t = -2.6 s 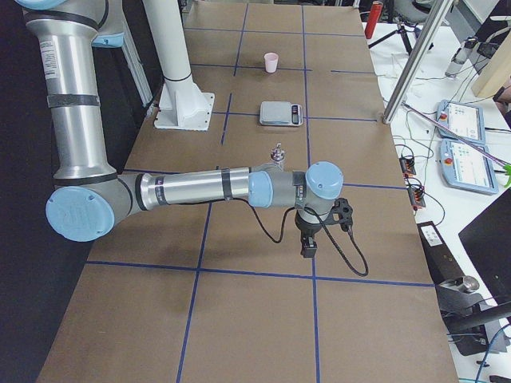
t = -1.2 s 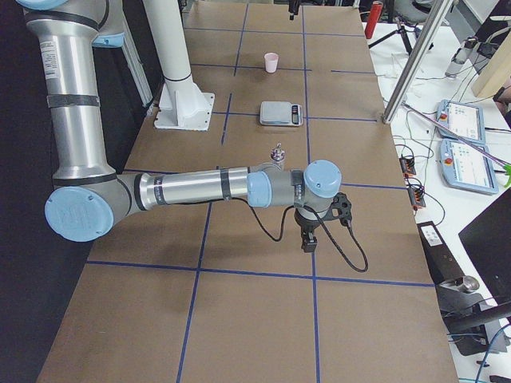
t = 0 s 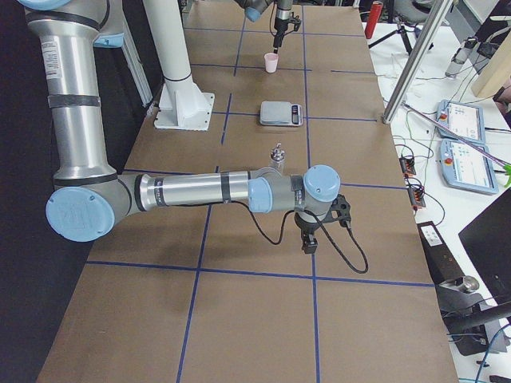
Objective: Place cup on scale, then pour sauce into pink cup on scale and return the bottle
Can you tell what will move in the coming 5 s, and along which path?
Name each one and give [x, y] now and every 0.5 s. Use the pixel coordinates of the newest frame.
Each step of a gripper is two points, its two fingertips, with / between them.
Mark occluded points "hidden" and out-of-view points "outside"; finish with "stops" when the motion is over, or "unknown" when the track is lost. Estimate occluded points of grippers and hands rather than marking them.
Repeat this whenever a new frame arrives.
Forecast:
pink cup: [271, 62] [276, 61] [280, 59] [285, 57] [284, 74] [281, 87] [277, 99] stops
robot's left gripper: [280, 48]/[276, 54] [276, 53]/[272, 59] [274, 58]/[272, 60] [287, 54]/[287, 55] [285, 69]/[285, 70] [280, 88]/[280, 89] [278, 95]/[278, 95] [278, 96]/[278, 96] [279, 95]/[279, 97] [283, 85]/[283, 88] [291, 69]/[291, 72]
robot's right gripper: [299, 221]/[305, 248] [300, 222]/[305, 248] [301, 221]/[307, 247] [302, 220]/[308, 247] [303, 220]/[310, 246] [303, 219]/[310, 245] [302, 219]/[309, 245] [301, 219]/[308, 245] [301, 220]/[308, 246] [301, 204]/[308, 229] [294, 165]/[297, 188]

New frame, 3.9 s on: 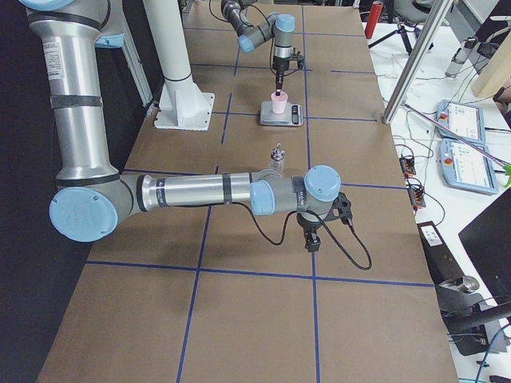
robot's left gripper: [279, 96]/[279, 96] [281, 90]/[280, 93] [290, 74]/[290, 76] [295, 60]/[295, 61] [293, 49]/[293, 50] [290, 45]/[290, 46] stops
robot's right gripper: [301, 220]/[308, 246] [300, 212]/[308, 238] [298, 177]/[302, 200] [285, 138]/[284, 161] [270, 129]/[268, 150] [262, 140]/[260, 158] [268, 151]/[267, 167] [270, 152]/[268, 166] [270, 153]/[269, 167] [271, 158]/[270, 172] [274, 163]/[273, 177]

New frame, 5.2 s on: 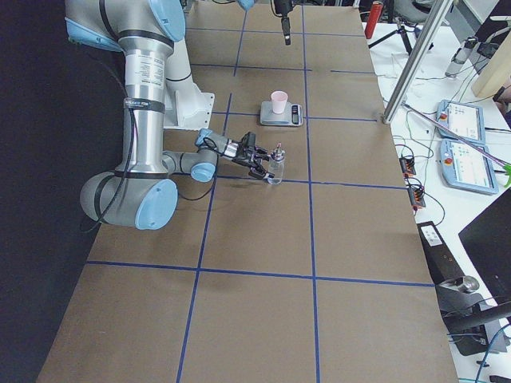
clear glass sauce bottle with metal spout: [275, 166] [275, 166] [276, 166] [277, 166] [279, 165] [282, 157] [287, 142] [287, 133] [286, 125] [284, 117] [283, 109]
robot's left gripper: [290, 45]/[289, 46] [290, 45]/[289, 46] [290, 45]/[289, 46] [290, 45]/[289, 46] [290, 45]/[290, 46] [290, 45]/[289, 46] [290, 44]/[290, 46] [291, 42]/[291, 44] [293, 38]/[293, 40] [298, 30]/[297, 32] [299, 29]/[297, 31]
robot's right gripper: [275, 163]/[274, 177] [276, 164]/[275, 178] [276, 163]/[276, 176] [277, 161]/[277, 174] [279, 164]/[279, 175] [285, 154]/[286, 165] [288, 141]/[290, 151] [288, 132]/[291, 140] [287, 125]/[290, 129] [288, 116]/[290, 114] [283, 118]/[286, 112]

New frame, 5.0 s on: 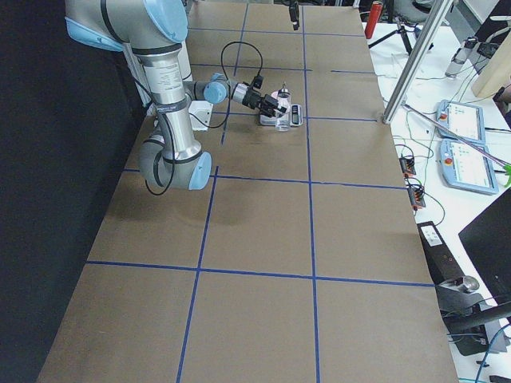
clear glass sauce bottle with metal spout: [283, 109] [282, 110] [282, 111] [282, 111] [282, 110] [283, 109] [283, 108] [281, 108] [278, 114] [278, 128] [277, 142]
robot's right gripper: [283, 118]/[286, 112] [281, 119]/[285, 111] [281, 120]/[285, 111] [282, 119]/[287, 108] [284, 116]/[288, 105] [283, 118]/[288, 106] [283, 117]/[288, 105] [282, 116]/[286, 106] [279, 118]/[280, 116] [279, 125]/[278, 131] [280, 142]/[278, 151]

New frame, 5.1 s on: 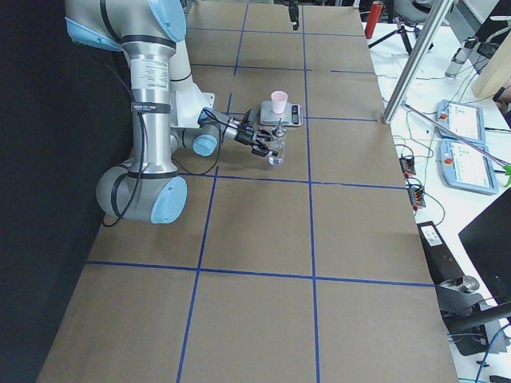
clear glass sauce bottle with metal spout: [277, 144] [276, 150] [275, 155] [275, 159] stops
robot's right gripper: [280, 145]/[278, 155] [279, 154]/[277, 164] [278, 158]/[276, 168] [277, 158]/[275, 169] [277, 158]/[275, 168] [276, 158]/[274, 168] [275, 159]/[272, 173] [272, 157]/[270, 172] [262, 158]/[260, 173] [252, 166]/[250, 181] [244, 177]/[244, 193]

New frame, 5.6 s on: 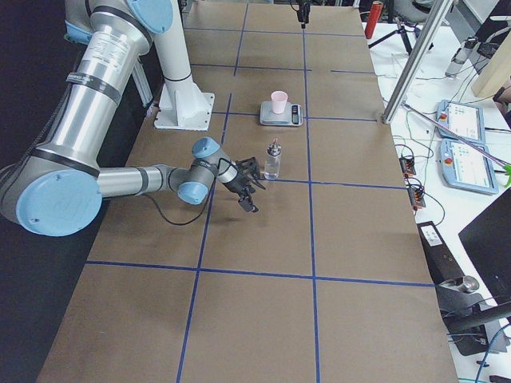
robot's left gripper: [308, 24]/[305, 29] [312, 13]/[308, 17] [312, 3]/[308, 7] outside outside outside/[293, 0] outside outside outside/[288, 2] outside/[289, 1] outside
robot's right gripper: [255, 194]/[257, 212] [280, 210]/[284, 232] [297, 216]/[305, 241] [291, 216]/[297, 243] [290, 218]/[294, 245] [292, 216]/[297, 243] [287, 220]/[292, 247] [287, 221]/[291, 248] [288, 226]/[293, 254] [287, 228]/[292, 256] [282, 235]/[286, 263]

